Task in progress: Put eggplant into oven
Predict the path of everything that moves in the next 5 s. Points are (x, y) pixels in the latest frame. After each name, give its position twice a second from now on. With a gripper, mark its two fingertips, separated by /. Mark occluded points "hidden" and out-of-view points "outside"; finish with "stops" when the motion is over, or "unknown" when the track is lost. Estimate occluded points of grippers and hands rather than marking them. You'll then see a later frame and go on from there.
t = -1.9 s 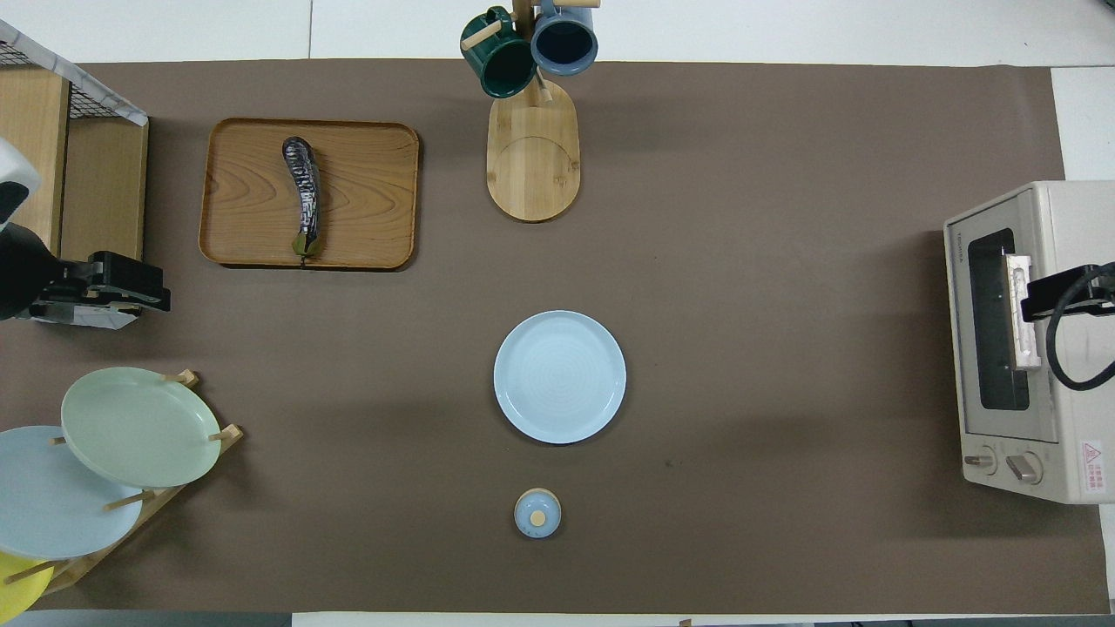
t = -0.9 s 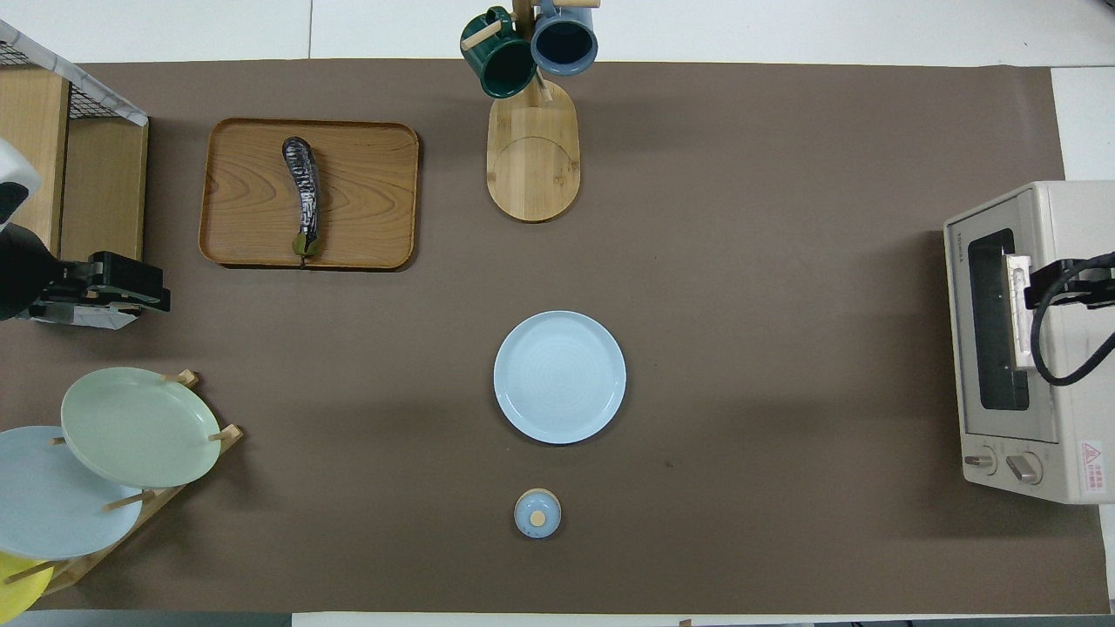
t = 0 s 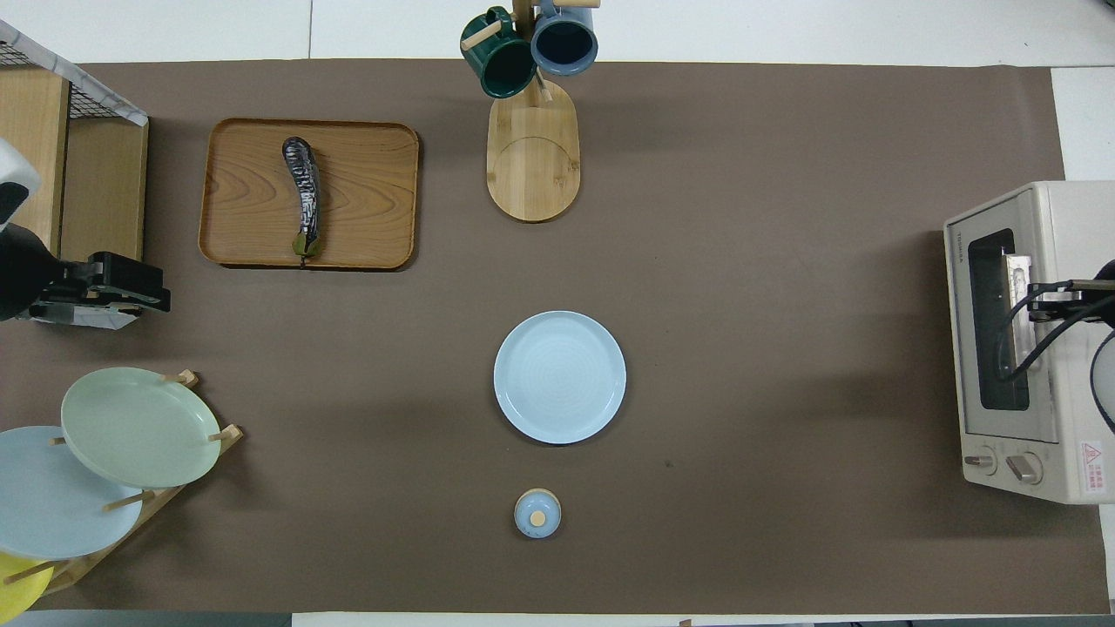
dark purple eggplant: (305, 197) (305, 197) (305, 197) (305, 197) (305, 197) (305, 197) (305, 197) (309, 197) (313, 194) (431, 264) (566, 373)
toaster oven door: (998, 317) (992, 317) (950, 322) (916, 326) (906, 327) stops
robot's left gripper: (158, 298)/(66, 309) (158, 298)/(66, 309) (158, 299)/(67, 310) (159, 300)/(67, 311) (177, 250)/(90, 261) (299, 205)/(236, 212) (327, 197)/(271, 200) (317, 198)/(300, 198) (331, 193)/(315, 194) (486, 275)/(467, 277) (569, 368)/(551, 369)
robot's right gripper: (1038, 311)/(1037, 311) (1007, 313)/(1006, 313) (927, 316)/(926, 316) (853, 321)/(852, 321) (833, 320)/(832, 320) (826, 318)/(825, 318) (888, 330)/(882, 329) (984, 355)/(923, 351) (1030, 360)/(932, 358) (1040, 353)/(940, 352) (1039, 341)/(939, 343)

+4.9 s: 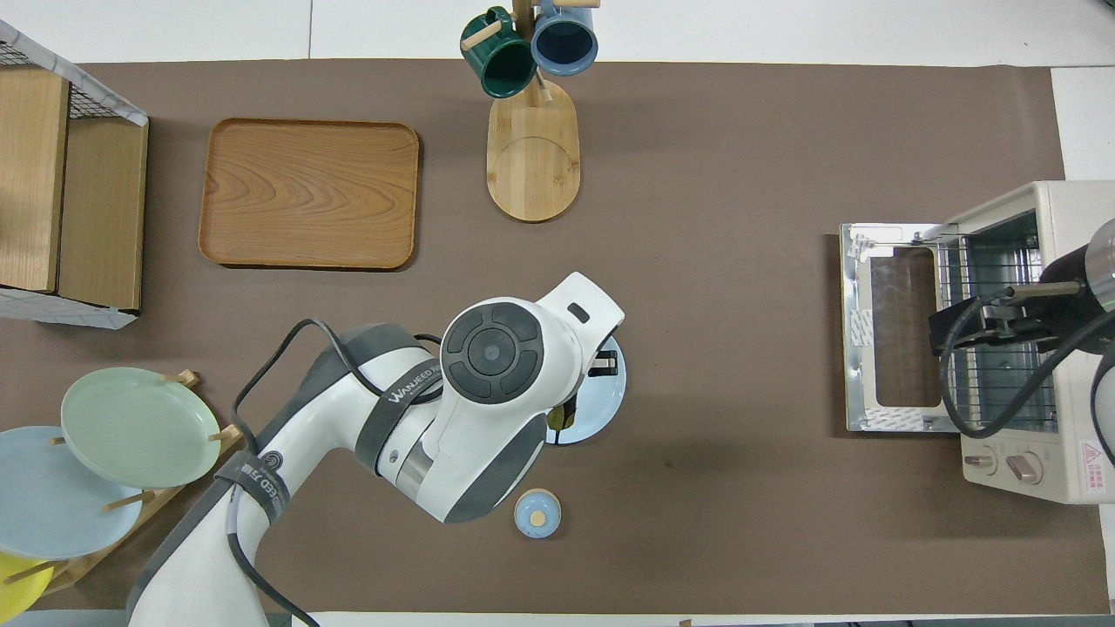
dark purple eggplant: (566, 371) (564, 379) (567, 380) (573, 374) (573, 374) (572, 373) (569, 361) (573, 348) (578, 345) (637, 333) hidden
light blue plate: (559, 376) (559, 376) (559, 376) (559, 376) (559, 376) (559, 376) (563, 367) (570, 354) (573, 350) (632, 333) hidden
robot's left gripper: (579, 360)/(561, 361) (559, 375)/(542, 376) (571, 374)/(531, 377) (462, 273)/(392, 285) (261, 245)/(186, 252) (178, 301)/(87, 304) (163, 323)/(68, 325) (144, 292)/(43, 293) (122, 287)/(25, 294) (114, 278)/(15, 285) (117, 296)/(17, 303)
robot's right gripper: (1039, 341)/(939, 344) (1035, 340)/(936, 343) (1030, 337)/(931, 341) (909, 304)/(815, 317) (587, 323)/(514, 331) (509, 332)/(450, 340) (510, 334)/(475, 338) (528, 346)/(484, 351) (532, 354)/(504, 358) (583, 334)/(582, 334) (788, 313)/(787, 314)

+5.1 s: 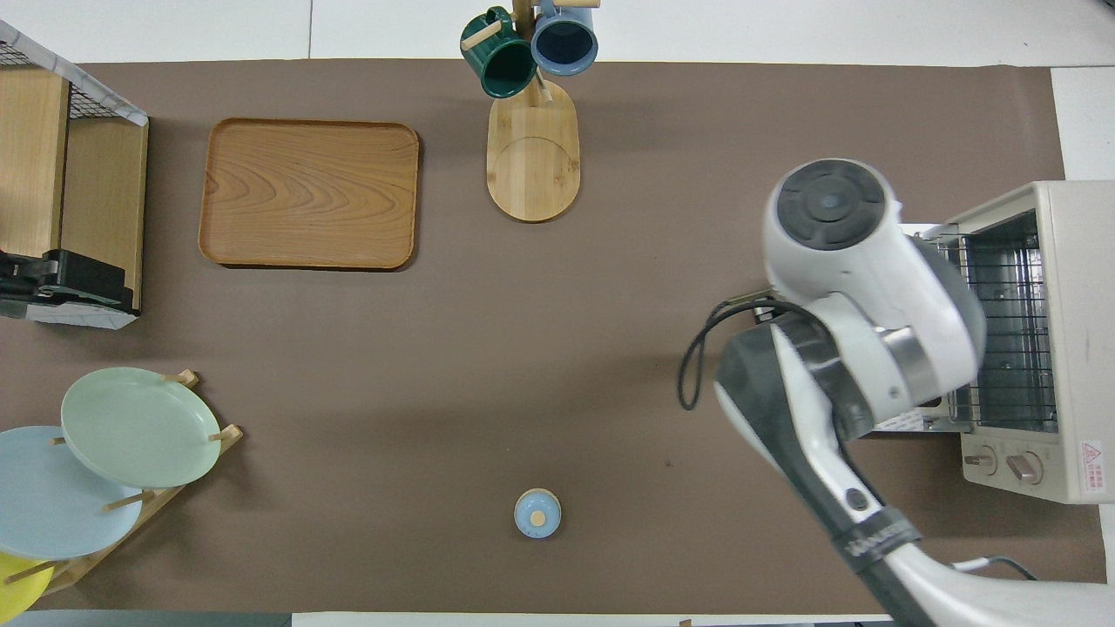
light blue plate: hidden (993, 317) (985, 318) (1006, 321) (1014, 322) (1014, 322) (1014, 322) hidden (1035, 322) stops
toaster oven door: (906, 327) (906, 327) (906, 327) (906, 327) (906, 327) (906, 327) (923, 324) (976, 317) (998, 317) stops
robot's left gripper: (121, 298)/(20, 303) (121, 297)/(20, 302) (127, 294)/(29, 300) (107, 296)/(4, 301) (100, 297)/outside (48, 317)/outside (91, 335)/outside (92, 320)/outside (62, 330)/outside (98, 307)/outside (99, 310)/outside
robot's right gripper: (826, 315)/(825, 315) (937, 332)/(935, 332) (948, 334)/(921, 341) (857, 311)/(825, 318) (814, 327)/(814, 328) (834, 327)/(834, 328) (864, 321)/(864, 321) (989, 313)/(989, 314) (1054, 314)/(1038, 318) (1113, 296)/(1018, 310) (1110, 300)/(1009, 307)

